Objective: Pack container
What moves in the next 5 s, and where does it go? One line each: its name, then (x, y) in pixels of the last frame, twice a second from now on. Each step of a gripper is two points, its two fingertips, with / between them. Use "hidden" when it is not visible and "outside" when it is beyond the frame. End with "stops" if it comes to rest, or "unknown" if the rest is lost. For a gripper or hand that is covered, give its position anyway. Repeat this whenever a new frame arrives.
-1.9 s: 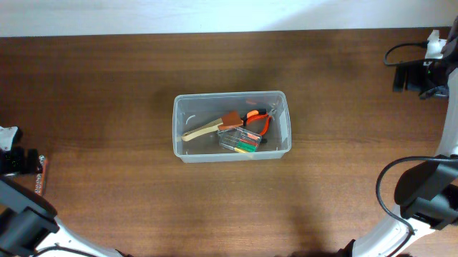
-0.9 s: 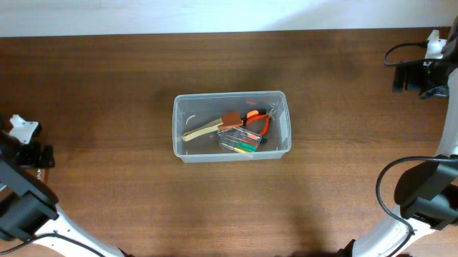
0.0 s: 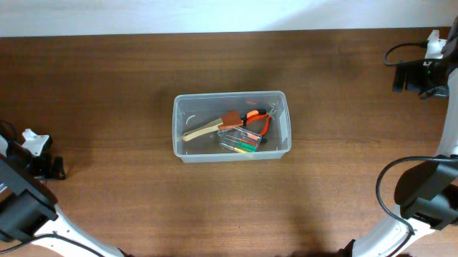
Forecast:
orange socket rail: (41, 175) (41, 175) (41, 175) (41, 175) (41, 175) (41, 175) (41, 175) (41, 175) (32, 149) (78, 103) (164, 56)
robot's left gripper: (33, 180)/(65, 178) (23, 189)/(55, 185) (25, 182)/(58, 179) (27, 181)/(60, 177) (27, 180)/(58, 176) (32, 179)/(54, 177) (36, 180)/(47, 179) (40, 180)/(43, 180) (30, 159)/(34, 159) (63, 75)/(67, 76) (169, 57)/(171, 60)

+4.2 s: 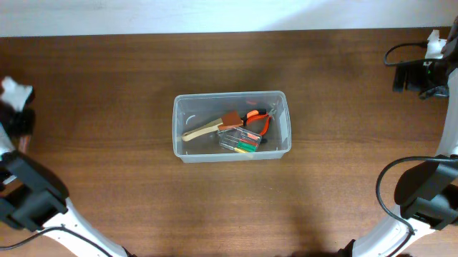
orange socket rail: (26, 131) (112, 84) (195, 65) (224, 90) (224, 109) (225, 128) (225, 131) (205, 151) stops
robot's left gripper: (28, 130)/(32, 130) (102, 55)/(106, 56) (199, 66)/(201, 70) (228, 96)/(229, 100) (227, 118)/(228, 121) (225, 129)/(226, 132) (225, 131)/(226, 135) (224, 128)/(226, 136) (202, 35)/(221, 68) (124, 21)/(161, 53) (50, 64)/(120, 89)

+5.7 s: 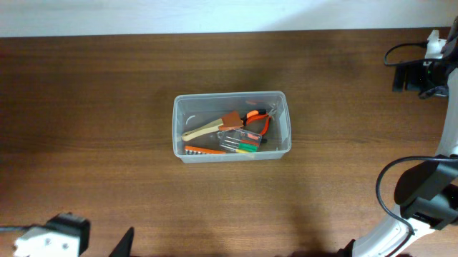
robot's left gripper: (78, 212)/(135, 226) (90, 191)/(144, 206) (117, 145)/(162, 161) (114, 150)/(158, 160) (114, 157)/(156, 162) (110, 165)/(150, 165) stops
robot's right gripper: (395, 84)/(433, 90) (395, 84)/(433, 90) (395, 84)/(433, 90) (395, 84)/(433, 90) (395, 84)/(433, 90) (395, 84)/(433, 90) (395, 84)/(433, 90) (395, 84)/(433, 90) (395, 84)/(433, 90) (397, 77)/(436, 82) (390, 36)/(441, 35)

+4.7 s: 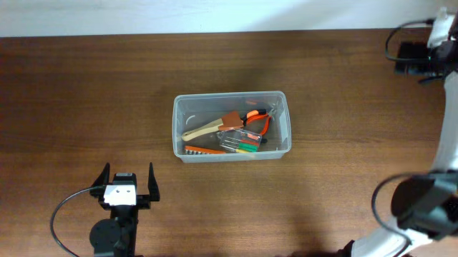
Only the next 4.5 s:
robot's right gripper: (399, 57)/(440, 60) (376, 63)/(430, 59) (350, 125)/(406, 112) (339, 145)/(392, 135) (341, 148)/(391, 142) (332, 150)/(378, 144) (317, 160)/(356, 152) (314, 162)/(352, 153) stops

